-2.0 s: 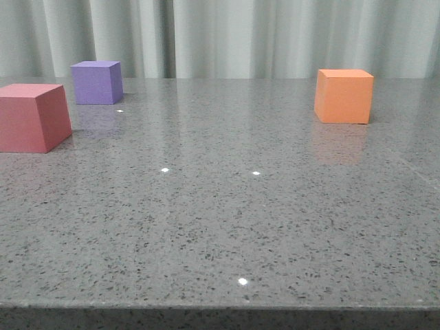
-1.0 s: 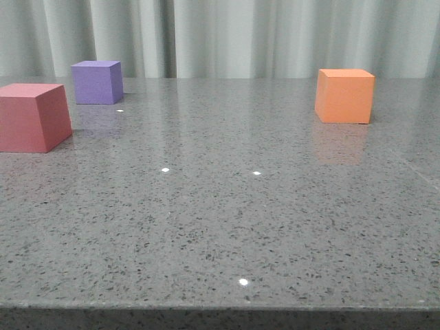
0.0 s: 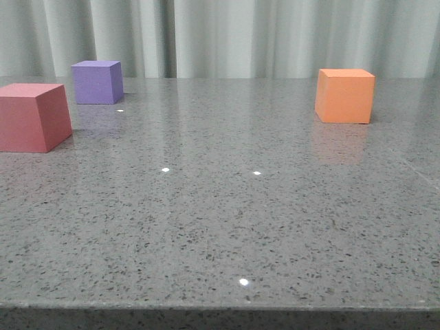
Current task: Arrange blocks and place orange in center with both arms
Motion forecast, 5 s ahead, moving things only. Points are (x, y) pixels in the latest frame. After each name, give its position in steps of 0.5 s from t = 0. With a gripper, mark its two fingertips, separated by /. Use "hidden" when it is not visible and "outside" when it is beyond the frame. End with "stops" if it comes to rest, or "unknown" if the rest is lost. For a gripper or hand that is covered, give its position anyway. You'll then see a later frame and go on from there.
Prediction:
orange block: (344, 96) (344, 96) (344, 96) (344, 96) (347, 95) (291, 62) (213, 78) (191, 93) stops
robot's right gripper: outside outside (359, 13)/(408, 19) (337, 55)/(381, 58) (332, 87)/(368, 90) (280, 45)/(316, 51) (192, 69)/(228, 73) (176, 85)/(213, 88) (171, 73)/(216, 77) outside (367, 0)/outside

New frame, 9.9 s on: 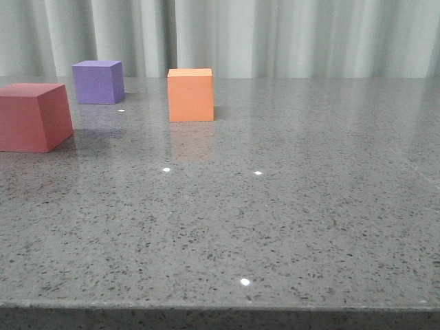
orange block: (189, 95) (189, 95) (189, 95) (189, 95) (188, 95) (184, 92) (146, 42) (72, 40) (53, 59) (67, 84) (72, 92)
robot's left gripper: outside outside (176, 30)/(219, 25) (168, 32)/(210, 28) (171, 76)/(212, 75) (174, 81)/(204, 81) (139, 12)/(172, 14) (44, 0)/(78, 1) (36, 33)/(68, 32) (57, 78)/(87, 76) (59, 80)/(88, 78)

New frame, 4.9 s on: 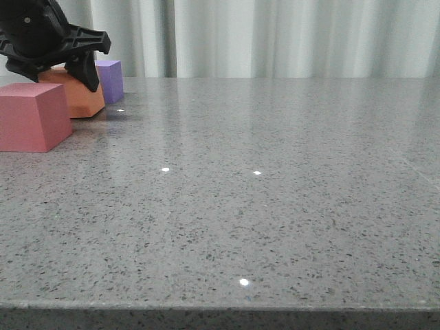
robot's left gripper: (59, 80)/(88, 78) (50, 81)/(95, 79) outside outside outside outside outside outside outside outside outside

